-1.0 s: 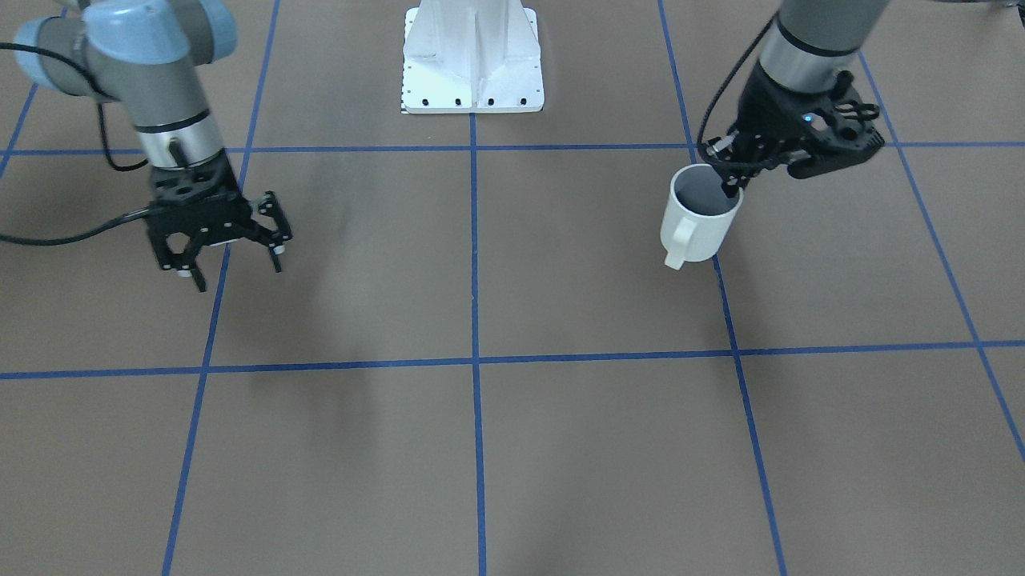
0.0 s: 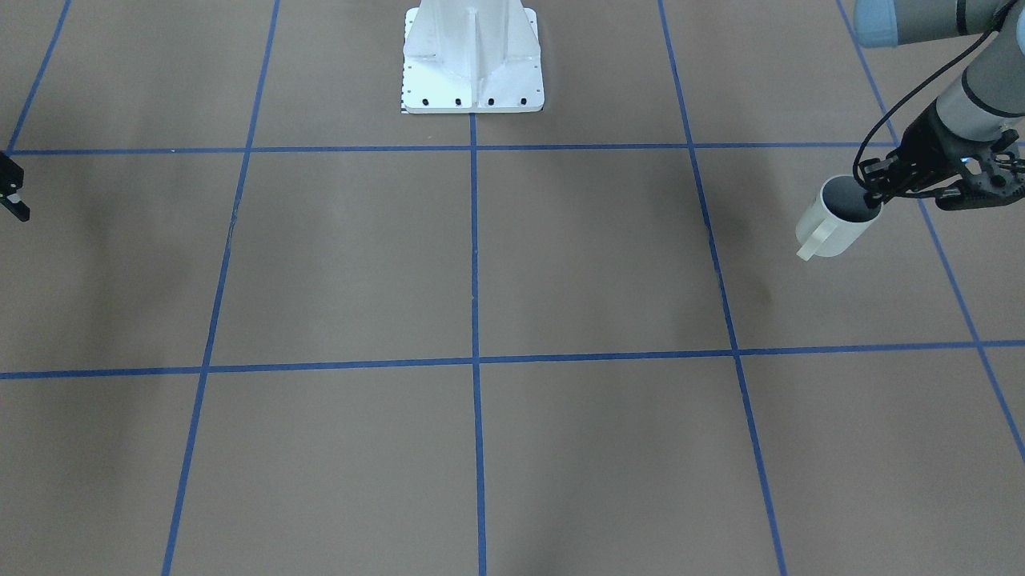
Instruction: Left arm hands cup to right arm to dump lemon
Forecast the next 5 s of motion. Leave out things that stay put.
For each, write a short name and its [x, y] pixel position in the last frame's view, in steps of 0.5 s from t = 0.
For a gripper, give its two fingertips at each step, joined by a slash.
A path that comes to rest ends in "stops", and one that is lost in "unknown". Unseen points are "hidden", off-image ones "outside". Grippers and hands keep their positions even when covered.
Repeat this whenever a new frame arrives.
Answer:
robot's left gripper: [872, 211]/[869, 211] [869, 223]/[867, 223] [873, 217]/[871, 217] [911, 210]/[866, 211] [969, 193]/[913, 194] [989, 191]/[932, 190] [990, 183]/[935, 182] [991, 181]/[937, 182] [1000, 180]/[948, 182] outside/[979, 175] outside/[992, 183]

